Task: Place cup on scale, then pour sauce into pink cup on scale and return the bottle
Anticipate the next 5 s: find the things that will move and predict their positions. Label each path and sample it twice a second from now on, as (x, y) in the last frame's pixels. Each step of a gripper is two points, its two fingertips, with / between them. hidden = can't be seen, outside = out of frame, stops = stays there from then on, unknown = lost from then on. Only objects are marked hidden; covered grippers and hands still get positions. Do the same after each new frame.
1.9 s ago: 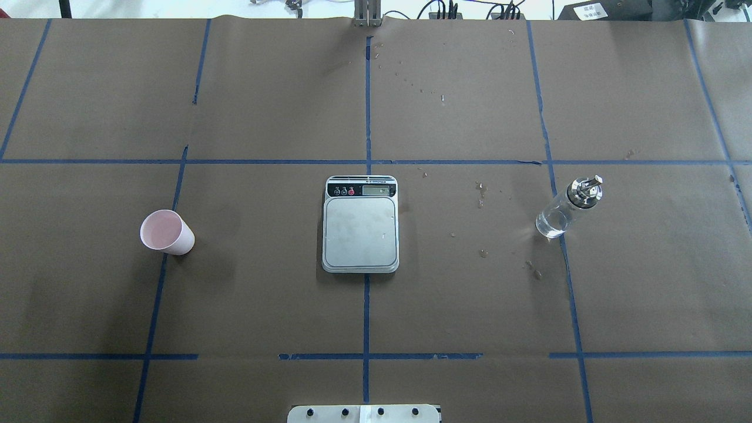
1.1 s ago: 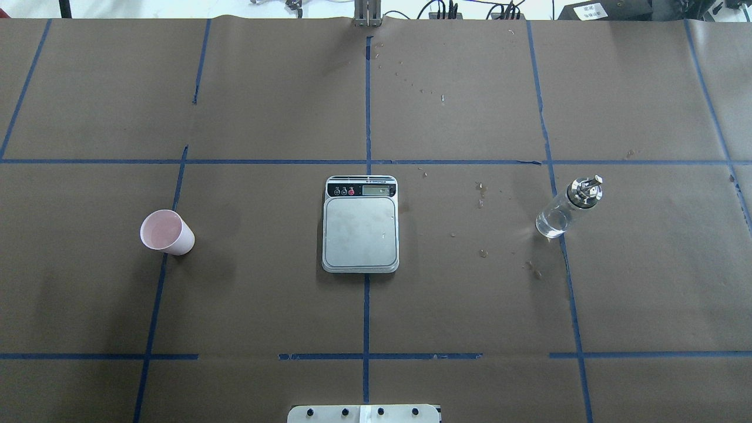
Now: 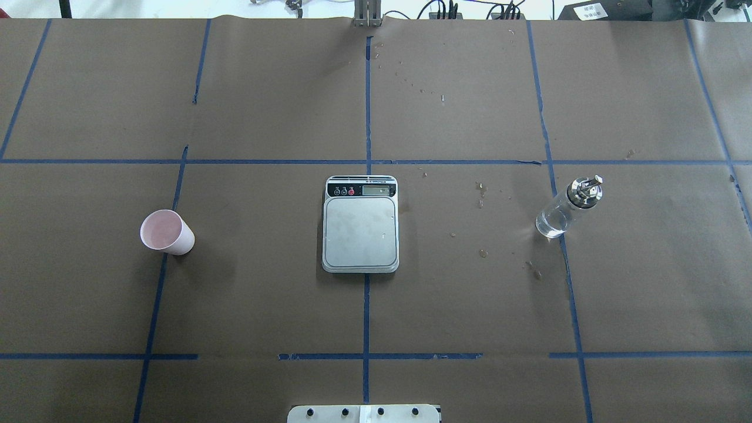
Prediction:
pink cup: (167, 233) (167, 233) (167, 233) (167, 233) (167, 233) (167, 233) (167, 233) (167, 233) (180, 233) (225, 214) (271, 206)
robot's left gripper: outside outside (15, 90)/(49, 113) (83, 142)/(124, 154) (131, 205)/(155, 206) (125, 223)/(147, 223) (127, 230)/(147, 230) (142, 233)/(154, 234) (154, 232)/(155, 232) (199, 212)/(200, 212) (287, 197)/(288, 197)

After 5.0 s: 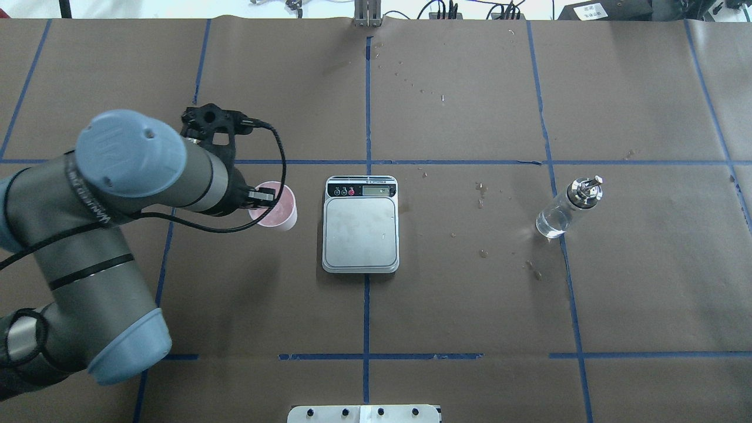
pink cup: (273, 206) (350, 205) (356, 212) (356, 219) stops
robot's left gripper: (290, 196)/(291, 196) (335, 199)/(336, 199) (340, 212)/(341, 212) (333, 212)/(345, 214) (280, 184)/(320, 196) (116, 106)/(162, 136) outside outside outside stops
robot's right gripper: outside outside outside outside outside (739, 162)/outside (636, 197)/(683, 202) (563, 251)/(613, 255) (534, 268)/(578, 269) (545, 253)/(588, 251) (550, 236)/(595, 232)

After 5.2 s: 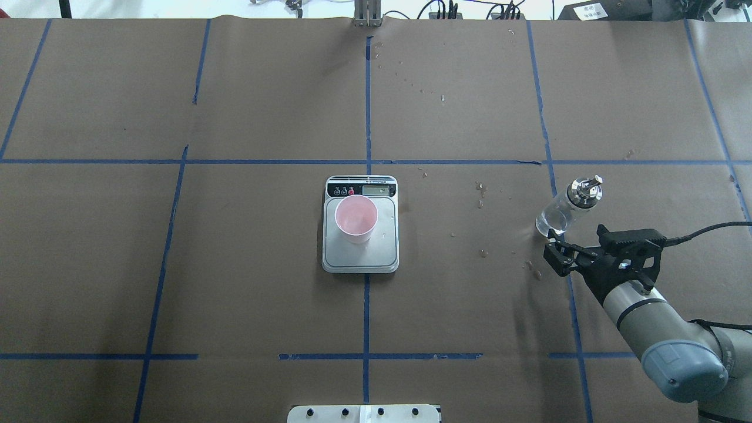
clear glass bottle with metal spout: (566, 209) (566, 209) (566, 209) (566, 209) (566, 208) (568, 197) (569, 183) (567, 159) (540, 151) (486, 158) (468, 161)
robot's right gripper: (552, 231)/(597, 227) (548, 215)/(595, 210) (554, 206)/(601, 202) (553, 199)/(600, 194) (552, 195)/(595, 191) (552, 187)/(585, 184) (553, 170)/(588, 162) (558, 146)/(594, 134) (527, 146)/(560, 130) (453, 159)/(479, 139) (442, 165)/(457, 142)

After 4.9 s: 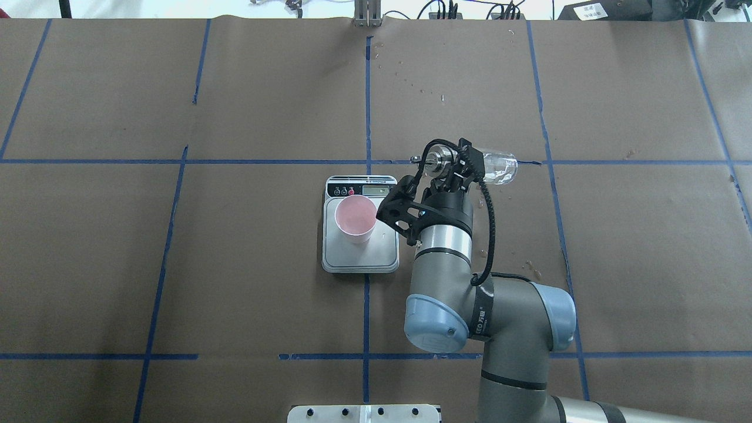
clear glass bottle with metal spout: (470, 165) (461, 153) (455, 151) (452, 145) (450, 142) stops
robot's right gripper: (443, 165)/(461, 143) (435, 160)/(442, 137) (430, 161)/(429, 139) (429, 157)/(421, 137) (429, 155)/(414, 137) (430, 153)/(411, 136) (430, 152)/(410, 135) (431, 152)/(411, 136) (432, 151)/(412, 135) (430, 150)/(412, 133) (423, 153)/(414, 132)

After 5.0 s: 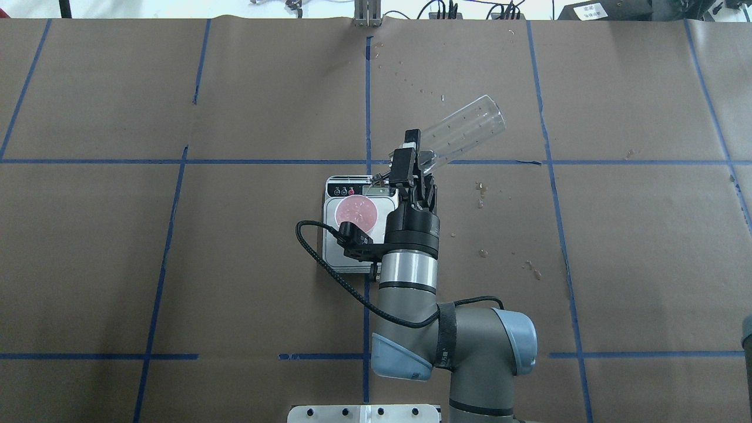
clear glass bottle with metal spout: (448, 139) (436, 152) (434, 176) (452, 187) (475, 198) (522, 205) (544, 209) (549, 211) (553, 213) stops
robot's right gripper: (423, 154)/(414, 132) (406, 160)/(415, 135) (402, 166)/(435, 145) (412, 178)/(449, 166) (459, 184)/(495, 178) (517, 189)/(552, 187) (536, 193)/(570, 192) (542, 197)/(576, 195) (542, 198)/(576, 196) stops

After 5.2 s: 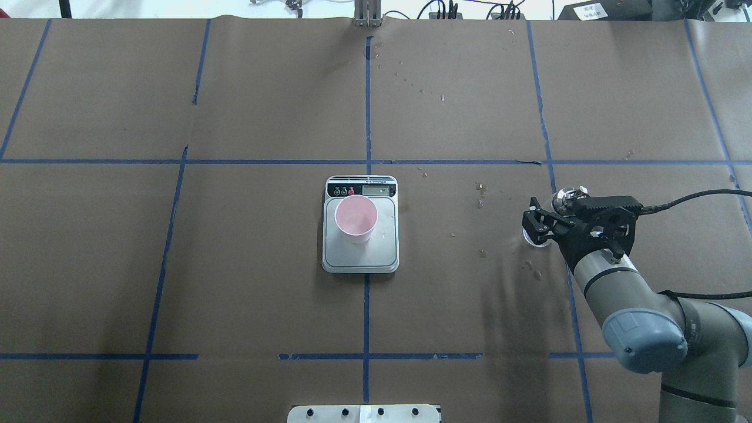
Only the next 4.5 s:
robot's right gripper: (535, 200)/(581, 198) (536, 201)/(584, 199) (536, 208)/(583, 207) (527, 221)/(573, 219) (519, 237)/(566, 233) (518, 260)/(565, 254) (538, 274)/(587, 266) (583, 263)/(629, 249) (666, 224)/(709, 208) outside

